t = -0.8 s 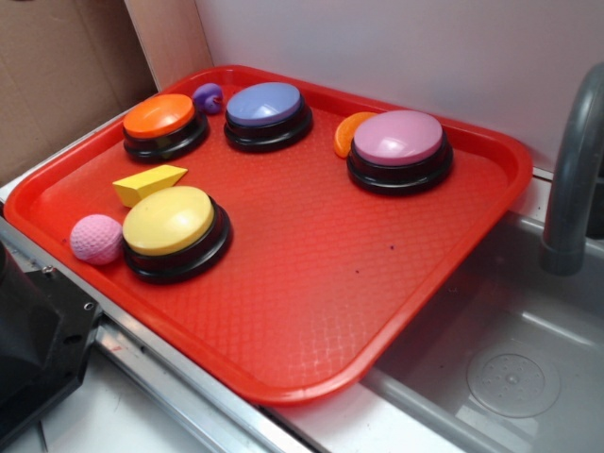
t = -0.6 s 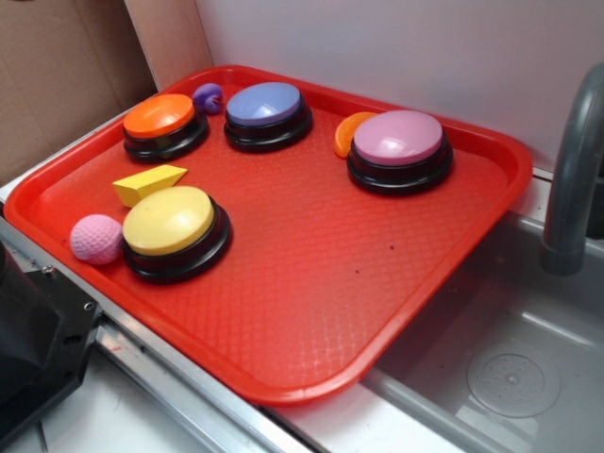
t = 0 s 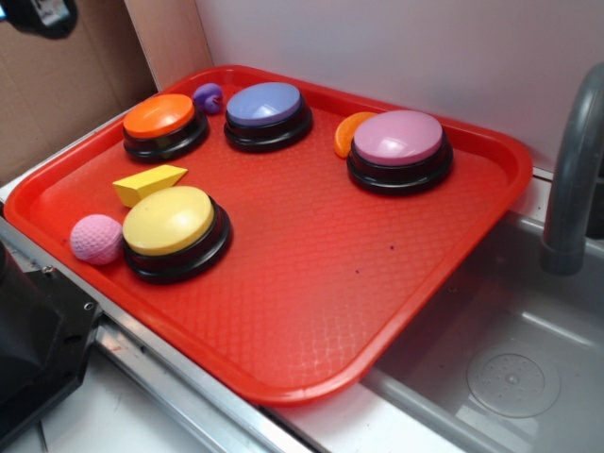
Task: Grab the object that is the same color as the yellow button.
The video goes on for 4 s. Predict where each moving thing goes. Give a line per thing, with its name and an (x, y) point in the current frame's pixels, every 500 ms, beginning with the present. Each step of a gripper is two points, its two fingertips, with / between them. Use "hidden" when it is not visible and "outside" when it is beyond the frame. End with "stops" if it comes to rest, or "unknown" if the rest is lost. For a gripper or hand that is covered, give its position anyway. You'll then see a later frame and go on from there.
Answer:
yellow wedge block: (147, 185) (147, 185) (147, 185) (147, 185) (147, 185) (146, 185) (141, 187) (150, 149) (190, 81)
robot's right gripper: (14, 17)/(64, 27) (70, 72)/(128, 73) (105, 120)/(161, 120) (108, 156)/(163, 159) (113, 176)/(170, 183) (122, 192)/(179, 199) (122, 199)/(167, 202) (127, 164)/(173, 165) (181, 95)/(226, 99)

